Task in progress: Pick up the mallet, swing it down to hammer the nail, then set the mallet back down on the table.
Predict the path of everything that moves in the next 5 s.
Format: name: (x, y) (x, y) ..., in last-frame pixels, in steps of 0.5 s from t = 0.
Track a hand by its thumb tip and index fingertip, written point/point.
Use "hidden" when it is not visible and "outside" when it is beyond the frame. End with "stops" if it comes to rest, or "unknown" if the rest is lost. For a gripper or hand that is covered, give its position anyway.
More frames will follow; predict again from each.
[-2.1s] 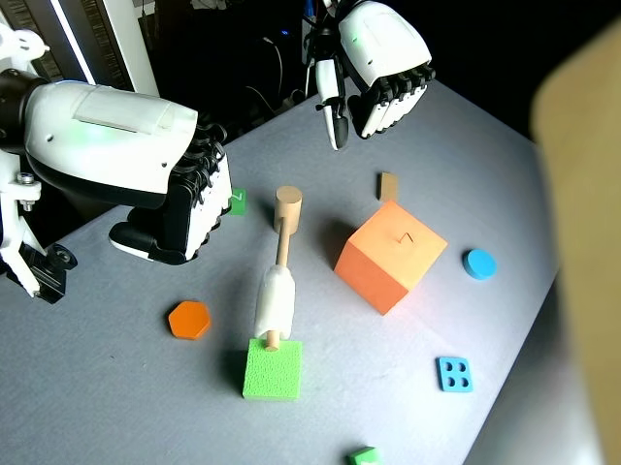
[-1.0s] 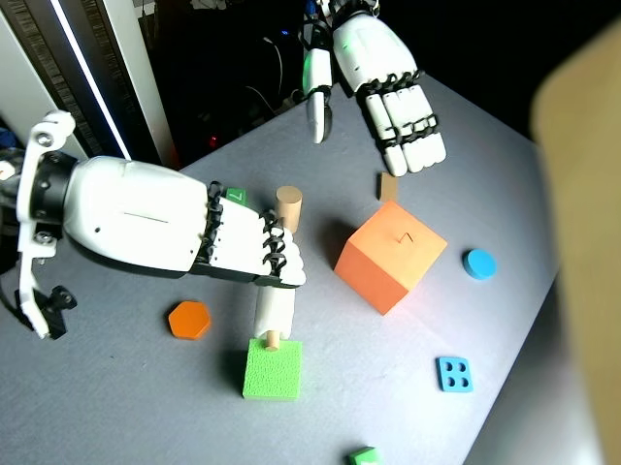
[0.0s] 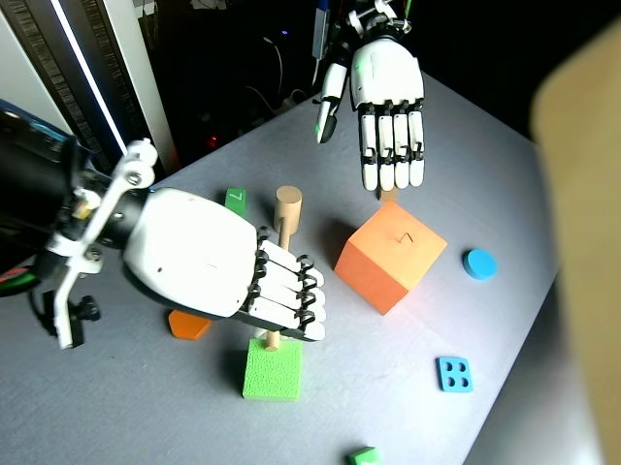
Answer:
wooden mallet with white grip: (278, 269) (278, 269) (278, 269) (278, 269) (278, 269) (278, 269) (280, 270) (282, 270) (275, 268) (256, 270) (217, 280)
left robot hand: (254, 254)/(318, 277) (287, 254)/(338, 270) (293, 258)/(342, 276) (292, 264)/(341, 285) (290, 266)/(339, 288) (287, 269)/(334, 292) (283, 271)/(323, 292) (280, 269)/(306, 282) (277, 265)/(296, 275) (263, 265)/(279, 275) (234, 273)/(253, 284)
right robot hand: (321, 141)/(371, 188) (319, 149)/(367, 198) (316, 153)/(364, 204) (314, 157)/(360, 208) (313, 159)/(358, 211) stops

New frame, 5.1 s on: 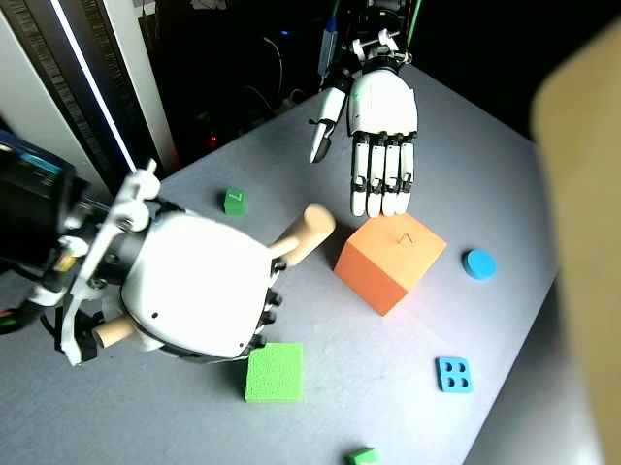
wooden mallet with white grip: (210, 282) (248, 276) (286, 269) (321, 262) (343, 250) (364, 238) (359, 248) (347, 263) (335, 279) (266, 276) (215, 271)
small thin nail: (407, 237) hidden hidden hidden hidden hidden hidden hidden hidden hidden (395, 249)
left robot hand: (228, 274)/(247, 286) (262, 270)/(282, 281) (296, 266)/(317, 275) (328, 260)/(349, 269) (352, 250)/(372, 258) (376, 239)/(395, 246) (370, 248)/(389, 255) (356, 260)/(375, 268) (343, 273)/(361, 282) (278, 271)/(297, 278) (230, 267)/(249, 273)

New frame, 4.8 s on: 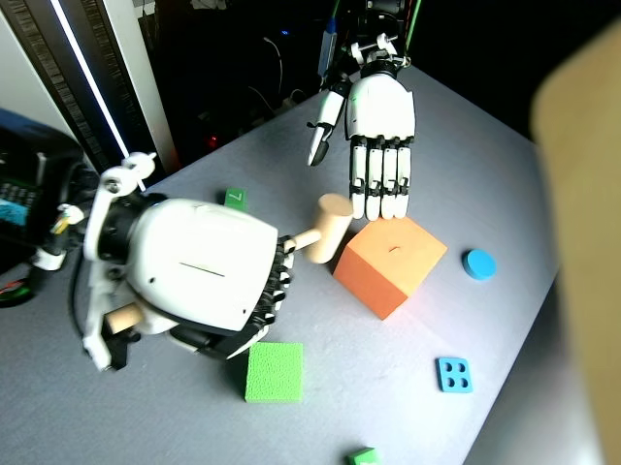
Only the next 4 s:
wooden mallet with white grip: (225, 274) (199, 267) (247, 247) (256, 256) (264, 266) (268, 270) stops
left robot hand: (240, 269)/(259, 276) (215, 263)/(235, 269) (258, 243)/(276, 251) (263, 245)/(290, 254) (267, 246)/(304, 257) (267, 245)/(322, 260) (254, 242)/(318, 255) (218, 242)/(275, 253) (187, 237)/(209, 249)
right robot hand: (311, 164)/(357, 217) (319, 169)/(369, 225) (345, 160)/(402, 214) (339, 157)/(394, 212) (332, 153)/(386, 211) (328, 152)/(381, 210) (326, 150)/(380, 210) (337, 150)/(386, 180) (327, 154)/(351, 156)

